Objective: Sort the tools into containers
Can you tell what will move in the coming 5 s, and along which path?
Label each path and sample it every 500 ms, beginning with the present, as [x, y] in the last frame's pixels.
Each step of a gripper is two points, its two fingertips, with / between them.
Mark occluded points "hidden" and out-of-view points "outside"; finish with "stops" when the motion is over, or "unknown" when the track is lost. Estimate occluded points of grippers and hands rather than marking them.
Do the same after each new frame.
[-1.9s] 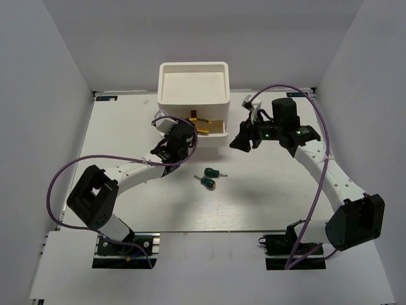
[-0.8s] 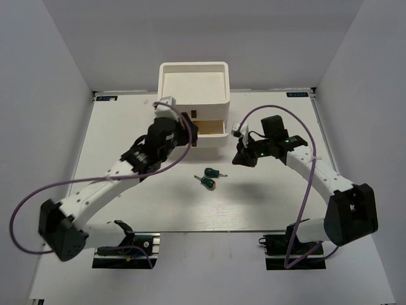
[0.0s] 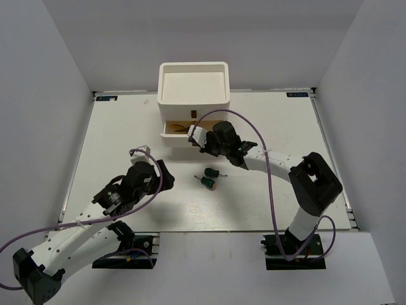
yellow-handled pliers: [187, 129] [186, 123] [186, 122] [184, 118] [183, 116] hidden hidden hidden hidden hidden hidden
white drawer with brown tab: [194, 129] [196, 123] [195, 122] [193, 120] stops
white drawer with brown tab: [193, 142] [195, 136] [195, 135] [193, 132] stops
robot's left gripper: [155, 182]/[173, 178] [157, 185]/[175, 181] [157, 186]/[175, 182] [156, 187]/[174, 182] [156, 187]/[174, 182] [157, 187]/[175, 183] [166, 182]/[177, 180] [174, 157]/[191, 155] [186, 139]/[201, 137] [186, 131]/[200, 130] [190, 133]/[198, 132]
robot's right gripper: [205, 143]/[205, 143] [204, 136]/[204, 136] [199, 135]/[199, 135] [197, 130]/[197, 130] [198, 123]/[198, 123] [198, 119]/[198, 119] [199, 120]/[199, 120] [215, 134]/[221, 130] [241, 142]/[247, 140] [248, 144]/[253, 143] [248, 144]/[253, 143]

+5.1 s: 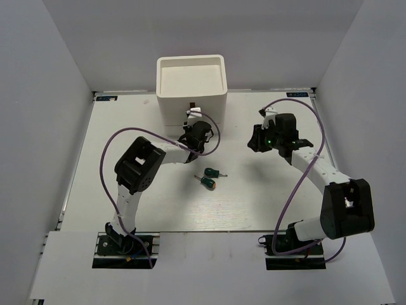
white drawer with brown tab: [193, 130] [193, 130] [193, 130] [193, 130] [193, 130] [193, 130] [193, 130] [193, 130] [193, 134] [193, 138] [193, 138]
robot's left gripper: [191, 132]/[196, 132] [194, 133]/[194, 133] [192, 140]/[192, 140] [189, 135]/[197, 134] [190, 131]/[199, 130] [189, 130]/[197, 129] [193, 129]/[193, 129] [193, 131]/[193, 131] [194, 138]/[194, 138] [187, 147]/[199, 146] [178, 139]/[178, 139]
robot's right gripper: [249, 144]/[253, 143] [248, 145]/[253, 144] [248, 145]/[252, 144] [248, 145]/[252, 144] [248, 145]/[252, 144] [248, 145]/[252, 144] [248, 146]/[252, 145] [248, 146]/[252, 145] [246, 147]/[252, 145] [236, 155]/[243, 148] [220, 176]/[223, 165]

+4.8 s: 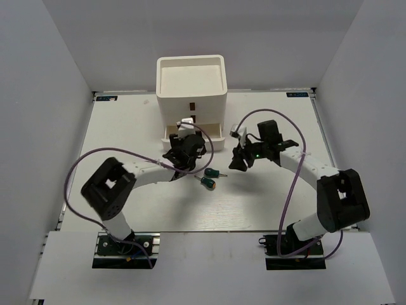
stubby green screwdriver: [215, 173] [215, 173] [213, 174] [205, 144] [205, 131] [210, 130] [213, 130] stops
green screwdriver with orange cap: [206, 182] [206, 182] [205, 183] [205, 183] [205, 183] [205, 183] [205, 183] [205, 169] [199, 129] [196, 129] hidden
robot's left gripper: [181, 144]/[197, 142] [160, 166]/[171, 163] [168, 187]/[181, 182] [186, 186]/[198, 176] [192, 189]/[203, 177] [197, 191]/[208, 179] [203, 186]/[209, 179] [203, 170]/[207, 166] [195, 131]/[198, 125] [193, 129]/[198, 119] [187, 128]/[187, 128]
robot's right gripper: [229, 167]/[232, 159] [216, 177]/[219, 164] [212, 178]/[212, 174] [202, 132]/[203, 126] [204, 131]/[204, 126] [206, 133]/[208, 120] [224, 136]/[230, 124] [235, 145]/[242, 135] [239, 153]/[246, 143] [241, 158]/[249, 148] [227, 158]/[227, 158]

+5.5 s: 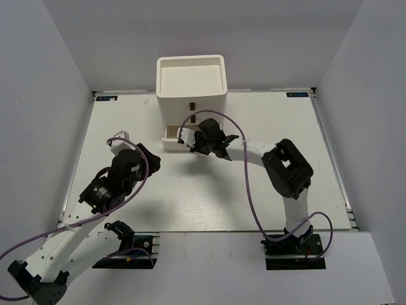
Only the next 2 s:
white drawer with brown tab: [193, 138] [193, 132] stops
robot's left gripper: [147, 163]/[159, 158] [145, 168]/[156, 162] [144, 169]/[157, 162] [143, 170]/[158, 162] [149, 166]/[168, 160]
robot's right gripper: [197, 145]/[197, 145] [199, 135]/[199, 135] [198, 130]/[198, 130] [200, 143]/[200, 141] [217, 156]/[231, 142]

